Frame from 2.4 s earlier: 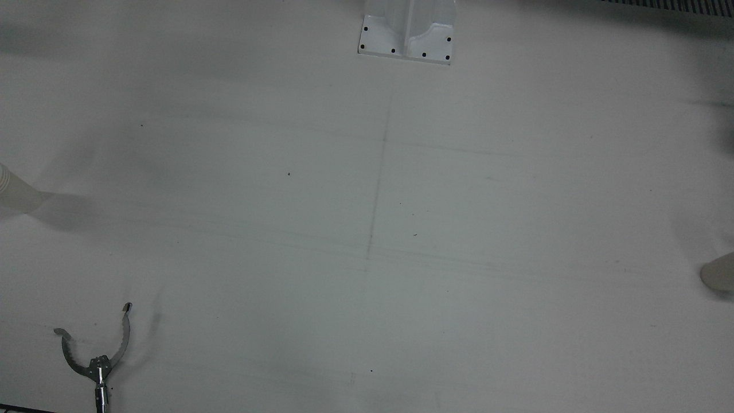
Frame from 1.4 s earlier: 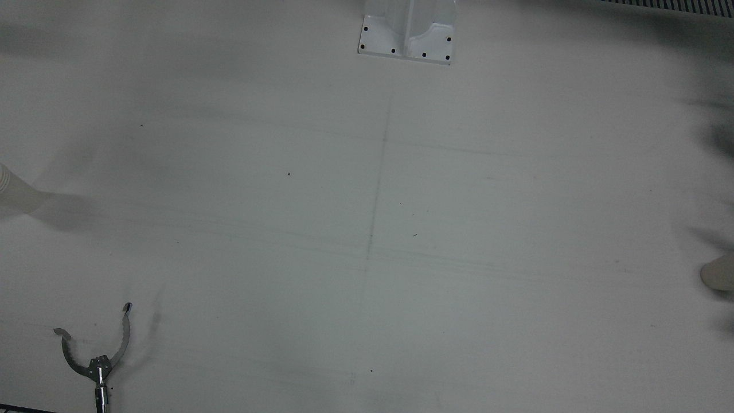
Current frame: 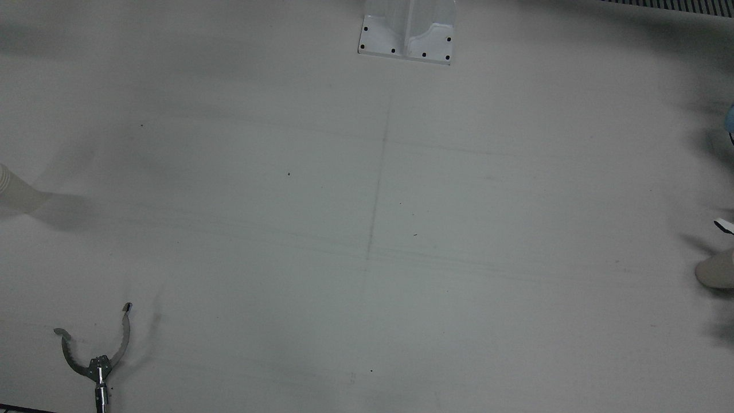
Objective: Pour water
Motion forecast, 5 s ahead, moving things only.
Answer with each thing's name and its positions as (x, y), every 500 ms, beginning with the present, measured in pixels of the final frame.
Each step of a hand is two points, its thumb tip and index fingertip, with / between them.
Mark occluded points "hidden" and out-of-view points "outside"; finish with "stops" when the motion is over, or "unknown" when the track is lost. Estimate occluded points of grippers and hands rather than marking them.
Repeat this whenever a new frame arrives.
right robot hand: (714, 221)/(733, 287) (714, 230)/(730, 285) (713, 239)/(726, 283) (713, 247)/(724, 281) (716, 249)/(727, 284) (720, 250)/(729, 287) (720, 251)/(730, 287) (719, 250)/(729, 286) stops

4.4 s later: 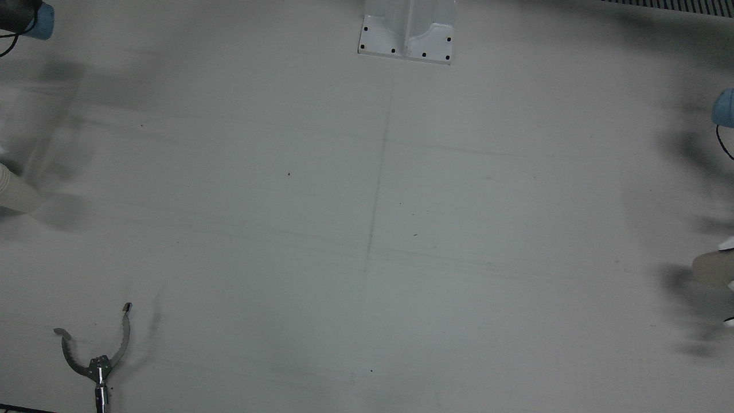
white paper cup stack: (9, 188) (9, 188) (26, 196) (43, 201) (41, 173) (27, 149) (7, 128) (52, 86) hidden hidden hidden
tall beige cup: (723, 267) (722, 265) (722, 265) (723, 265) (724, 264) (723, 261) (721, 256) (702, 246) (645, 230) (564, 203) (507, 126)
left robot hand: outside (20, 158)/(0, 204) (35, 170)/(18, 215) (52, 181)/(36, 222) (55, 158)/(21, 179) (41, 131)/(10, 151) (18, 102)/(2, 129) (42, 53)/(21, 74) outside outside outside
right robot hand: (718, 248)/(728, 285) (717, 246)/(727, 283) (718, 244)/(728, 282) (721, 243)/(730, 282) (724, 242)/(732, 281) (721, 238)/(731, 277) (715, 232)/(728, 271) (689, 221)/(697, 259) (629, 204)/(628, 240) (554, 175)/(540, 208) (528, 97)/(475, 125)

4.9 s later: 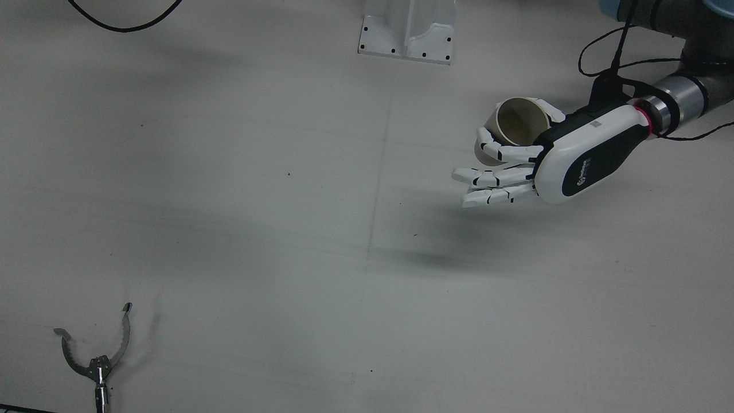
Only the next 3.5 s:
tall beige cup: (513, 130) (479, 104) (447, 81) (435, 85) (452, 100) (628, 165) (719, 198) hidden
right robot hand: (532, 101)/(481, 130) (503, 76)/(445, 103) (476, 53)/(412, 78) (463, 57)/(397, 83) (477, 70)/(418, 97) (637, 133)/(622, 164) (720, 165)/(728, 198) outside

